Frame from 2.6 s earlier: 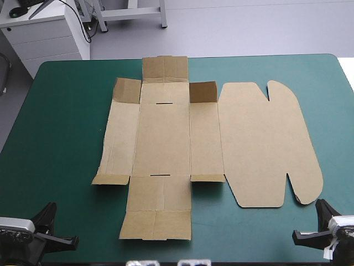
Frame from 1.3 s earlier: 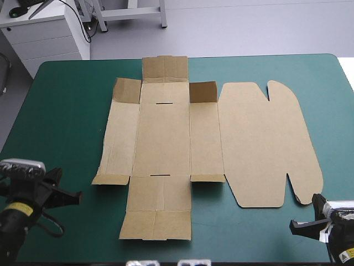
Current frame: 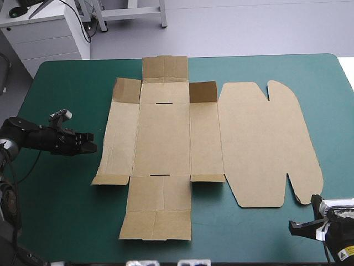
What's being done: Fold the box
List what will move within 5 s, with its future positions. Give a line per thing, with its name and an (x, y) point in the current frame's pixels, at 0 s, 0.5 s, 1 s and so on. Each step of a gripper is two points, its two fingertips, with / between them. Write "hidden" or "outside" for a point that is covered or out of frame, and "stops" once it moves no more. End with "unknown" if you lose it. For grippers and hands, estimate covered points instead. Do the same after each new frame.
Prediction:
brown cardboard box: (206, 147) (206, 147) (206, 147) (206, 148) (205, 148) (205, 148) (205, 148) (205, 147) (189, 146) (168, 145) (166, 147)
left gripper: (97, 148)/(92, 150) (104, 149)/(99, 151) (111, 151)/(106, 153) (115, 150)/(109, 154) (118, 149)/(111, 156) (120, 148)/(113, 156) (120, 148)/(116, 152) (121, 147)/(118, 149) (123, 119)/(121, 121) (125, 83)/(125, 86) (141, 76)/(141, 80)

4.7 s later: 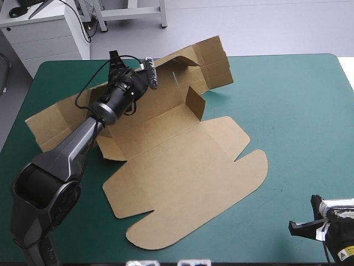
brown cardboard box: (159, 145) (171, 150) (177, 160) (181, 160) (185, 159) (188, 161) (190, 162) (186, 162) stops
left gripper: (127, 68)/(127, 71) (145, 87)/(145, 91) (142, 107)/(142, 111) (152, 104)/(152, 108) (158, 99)/(158, 103) (162, 102)/(162, 106) (166, 106)/(166, 109) (160, 103)/(160, 106) (155, 100)/(155, 103) (157, 101)/(157, 104) (161, 102)/(161, 106)
right gripper: (314, 195)/(353, 197) (314, 196)/(353, 197) (314, 196)/(353, 197) (311, 195)/(353, 197) (307, 195)/(353, 196) (304, 194)/(351, 195) (302, 184)/(347, 184) (300, 164)/(343, 163) (298, 143)/(338, 142) (279, 94)/(308, 94) (259, 65)/(280, 65)

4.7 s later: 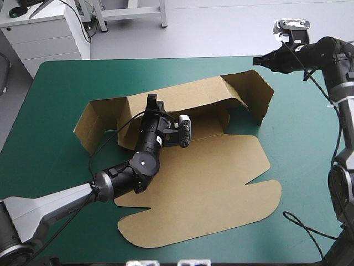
brown cardboard box: (184, 161) (185, 162) (184, 163) (184, 163) (183, 163) (183, 163) (183, 163) (183, 163) (183, 163) (187, 162) (195, 159)
left gripper: (160, 102)/(160, 106) (161, 102)/(161, 106) (160, 102)/(160, 106) (161, 103)/(161, 106) (161, 103)/(161, 106) (161, 103)/(161, 106) (161, 103)/(161, 106) (161, 103)/(161, 106) (162, 103)/(162, 107) (165, 103)/(165, 111) (164, 104)/(161, 123)
right gripper: (265, 64)/(288, 64) (256, 69)/(276, 69) (252, 81)/(270, 81) (248, 97)/(264, 96) (244, 113)/(260, 110) (237, 116)/(254, 112) (228, 116)/(248, 110) (221, 115)/(241, 107) (218, 110)/(236, 105) (224, 104)/(233, 103) (228, 99)/(235, 100)

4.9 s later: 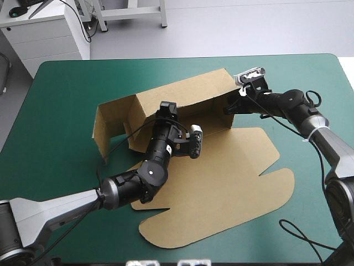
brown cardboard box: (195, 159) (195, 157) (195, 155) (196, 152) (202, 159) (209, 174) (207, 183) (202, 190) (204, 183) (203, 174) (205, 164)
left gripper: (172, 103)/(170, 124) (133, 105)/(125, 118) (93, 108)/(79, 112) (64, 110)/(52, 109) (61, 109)/(57, 108) (62, 106)/(58, 104) (63, 105)/(60, 103) stops
right gripper: (227, 99)/(235, 100) (230, 100)/(237, 100) (232, 100)/(238, 100) (234, 99)/(239, 99) (241, 100)/(247, 100) (252, 108)/(257, 108) (256, 120)/(261, 120) (255, 133)/(261, 133) (250, 124)/(255, 124) (243, 109)/(249, 109) (238, 103)/(246, 103)

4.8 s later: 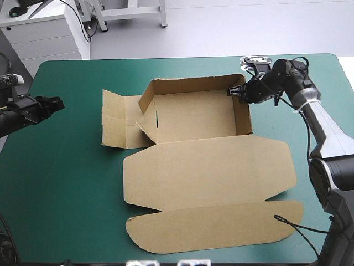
brown cardboard box: (205, 165) (205, 164) (204, 164) (205, 163) (208, 162) (205, 154) (199, 143) (202, 142) (207, 143) (213, 144) (215, 144)
left gripper: (64, 106)/(61, 103) (65, 107)/(62, 104) (65, 108)/(63, 105) (66, 110)/(64, 106) (68, 111)/(66, 108) (72, 114)/(71, 111) (77, 118)/(75, 115) (94, 114)/(93, 111) (115, 109)/(114, 106) (135, 103)/(135, 100) (141, 100)/(141, 96)
right gripper: (239, 100)/(245, 100) (236, 108)/(248, 108) (233, 116)/(251, 116) (235, 119)/(252, 119) (243, 113)/(251, 112) (248, 104)/(254, 103) (252, 94)/(258, 92) (252, 92)/(258, 91) (251, 94)/(258, 93) stops

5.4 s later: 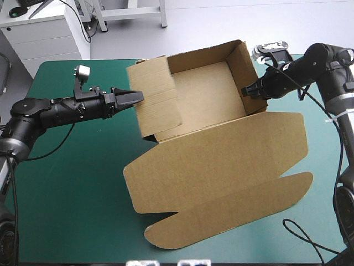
brown cardboard box: (215, 145) (215, 146) (217, 146) (217, 148) (217, 151) (215, 152) (212, 149) (209, 146) (207, 166) (210, 169) (207, 169)
left gripper: (143, 99)/(142, 94) (143, 99)/(142, 94) (160, 102)/(160, 97) (161, 106)/(155, 105) (157, 110)/(146, 113) (153, 112)/(139, 117) (149, 110)/(136, 112) (145, 107)/(133, 107) (152, 115)/(146, 115) (155, 119)/(150, 119) (157, 119)/(152, 119)
right gripper: (251, 97)/(257, 96) (252, 98)/(258, 97) (252, 98)/(258, 97) (246, 98)/(252, 96) (239, 97)/(245, 95) (235, 97)/(241, 95) (236, 97)/(242, 95) (237, 98)/(243, 96) (236, 113)/(242, 112) (239, 117)/(245, 116) (240, 123)/(246, 122)

